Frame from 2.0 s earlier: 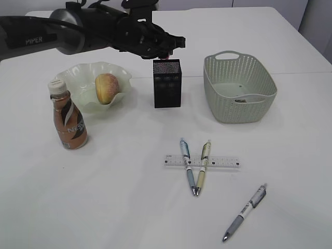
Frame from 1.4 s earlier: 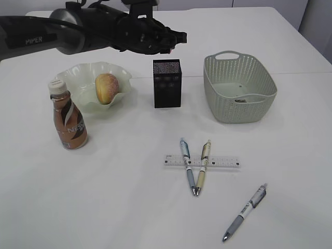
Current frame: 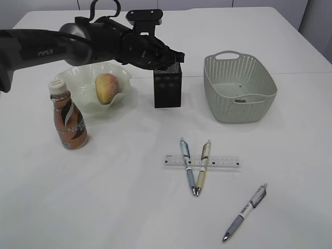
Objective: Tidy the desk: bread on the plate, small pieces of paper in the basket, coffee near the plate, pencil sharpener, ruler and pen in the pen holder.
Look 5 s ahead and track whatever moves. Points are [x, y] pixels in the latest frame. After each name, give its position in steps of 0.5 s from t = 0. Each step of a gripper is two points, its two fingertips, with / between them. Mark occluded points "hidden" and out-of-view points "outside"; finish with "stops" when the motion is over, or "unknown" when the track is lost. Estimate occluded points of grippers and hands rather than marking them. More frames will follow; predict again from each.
robot's left gripper: [165, 62]/[171, 62] [160, 60]/[171, 61] [157, 64]/[167, 64] [142, 52]/[152, 53] [137, 91]/[145, 94] [179, 102]/[183, 109] [179, 110]/[184, 118] [186, 142]/[190, 157] [191, 147]/[195, 161] [198, 151]/[203, 167] [201, 148]/[206, 164]

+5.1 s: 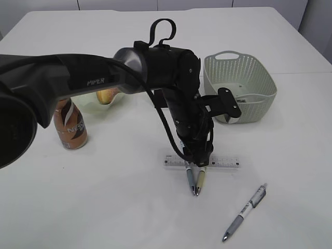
clear plastic ruler: [202, 161] [208, 163] [216, 165] [217, 163] [218, 160] [220, 162] [224, 147] [222, 102] [217, 55] [208, 12] hidden
yellow and white pen: [203, 168] [210, 169] [215, 170] stops
robot's left gripper: [201, 148]/[206, 164] [197, 154]/[201, 170] [196, 154]/[200, 169] [196, 155]/[199, 167] [198, 158]/[201, 168] [201, 161]/[204, 171] [202, 148]/[207, 157] [200, 121]/[207, 129] [203, 63]/[211, 70] [196, 11]/[207, 15] [185, 3]/[196, 4]

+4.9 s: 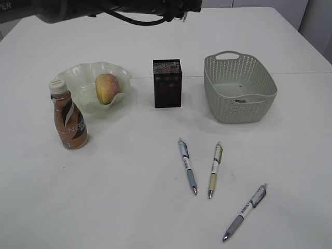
clear plastic ruler: hidden hidden [182, 21] [177, 24] [176, 30] [175, 36] [174, 43] stops
robot's left gripper: outside/[197, 1] [180, 16]/[190, 18] [174, 33]/[184, 34] [172, 38]/[182, 39] [173, 49]/[182, 51] [173, 55]/[182, 58] [168, 57]/[177, 60] [167, 58]/[177, 61] [168, 59]/[177, 63] [168, 60]/[177, 63] [167, 56]/[176, 60]

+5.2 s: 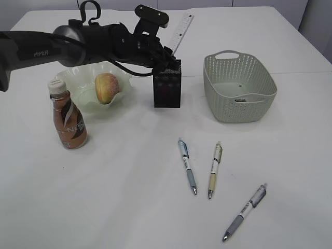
clear plastic ruler: [175, 43] [175, 42] [175, 42] [175, 42] [175, 41] [175, 41] [175, 41] [173, 48] [168, 73] stops
robot's left gripper: [167, 56]/[176, 60] [167, 56]/[176, 60] [167, 56]/[177, 59] [167, 55]/[177, 59] [168, 56]/[177, 58] [168, 56]/[177, 58] [167, 55]/[177, 58] [166, 53]/[177, 57] [166, 56]/[178, 60] [166, 52]/[178, 56] [165, 34]/[178, 38]

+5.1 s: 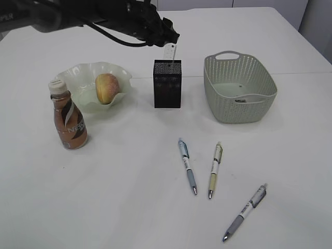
blue and white pen: [188, 166] [188, 166] [188, 166] [188, 166] [188, 166] [188, 166] [188, 166] [188, 166] [185, 167] [181, 167] [178, 168]
robot's left gripper: [164, 30]/[177, 35] [134, 32]/[149, 32] [95, 56]/[110, 62] [121, 60]/[138, 63] [150, 93]/[168, 97] [169, 134]/[187, 134] [183, 148]/[200, 148] [182, 158]/[198, 158] [181, 163]/[197, 163] [180, 166]/[184, 166] [175, 167]/[178, 167]

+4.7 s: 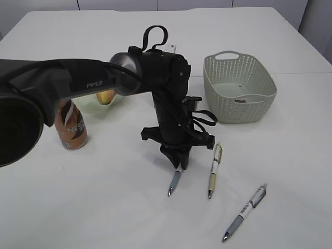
blue and white pen: [180, 168] [176, 165] [169, 154] [166, 98] [165, 23] [173, 0] hidden [176, 5] [172, 18] [168, 25] [164, 32]
robot's left gripper: [177, 167]/[181, 167] [174, 166]/[177, 167] [171, 150]/[174, 151] [166, 93]/[170, 94] [168, 9]/[172, 9] outside outside outside [174, 18]/[177, 18] [170, 31]/[173, 32] [166, 32]/[169, 33]

